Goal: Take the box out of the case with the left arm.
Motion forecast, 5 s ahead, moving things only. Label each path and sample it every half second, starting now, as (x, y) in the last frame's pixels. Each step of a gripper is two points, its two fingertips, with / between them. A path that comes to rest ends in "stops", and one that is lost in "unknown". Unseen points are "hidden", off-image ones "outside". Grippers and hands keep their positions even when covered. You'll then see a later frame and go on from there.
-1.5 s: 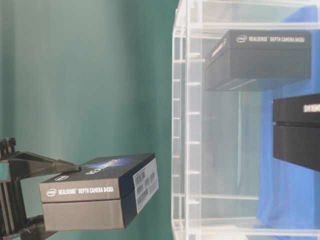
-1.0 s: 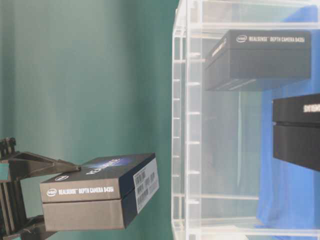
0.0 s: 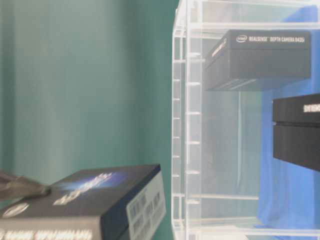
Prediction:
black RealSense camera box: (87, 212) (128, 221) (169, 230) (232, 231) (282, 234) (304, 236) (304, 233) stops
robot's left gripper: outside/(45, 193) outside/(24, 219) outside outside outside outside outside/(315, 239) outside/(310, 237) outside/(170, 205) outside/(104, 211) outside

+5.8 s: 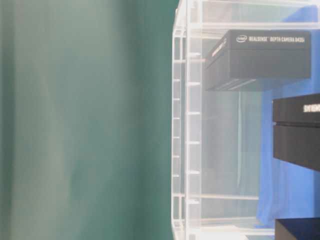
robot's left gripper: outside outside outside outside (117, 233)/(107, 177) (130, 153)/(119, 97) (146, 97)/(135, 39) (153, 88)/(143, 30) (156, 88)/(147, 30) stops

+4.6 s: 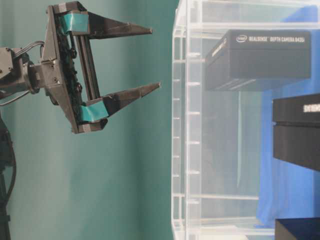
black RealSense camera box: (258, 60) (258, 60) (258, 60) (258, 60) (258, 60) (258, 60) (258, 60) (258, 62) (244, 66) (217, 68) (156, 59)
robot's left gripper: (156, 88)/(147, 30) (156, 88)/(147, 30) (162, 91)/(154, 33) (196, 96)/(192, 39) (214, 98)/(207, 42) (224, 94)/(216, 38) (231, 96)/(223, 40) (229, 87)/(224, 50) (230, 92)/(225, 55) (184, 89)/(180, 52) (131, 85)/(125, 47)

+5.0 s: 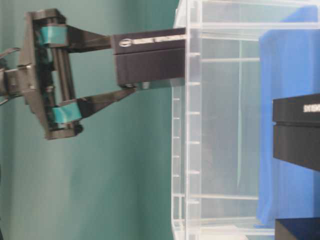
black RealSense camera box: (154, 58) (126, 61) (109, 63) (109, 63) (109, 63) (110, 63) (106, 57) (95, 41) (85, 24) (83, 18) (175, 16)
robot's left gripper: (130, 85)/(123, 47) (95, 90)/(87, 52) (92, 91)/(84, 53) (92, 91)/(84, 53) (93, 91)/(85, 53) (93, 91)/(85, 53) (92, 91)/(84, 52) (82, 77)/(71, 30) (61, 61)/outside (54, 50)/outside (125, 47)/outside

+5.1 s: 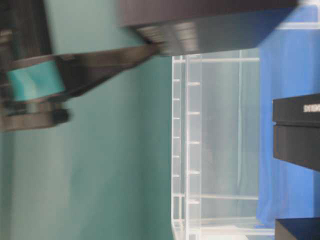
black RealSense camera box: (202, 15) (282, 31) (299, 31) (302, 24) (303, 21) (304, 21) (303, 24) (303, 27) stops
robot's left gripper: (160, 41)/outside (263, 74)/(253, 8) (285, 65)/(270, 3) (293, 57)/outside (297, 63)/outside (299, 78)/outside (221, 73)/outside (137, 67)/outside (138, 91)/outside (110, 210)/(87, 113) outside

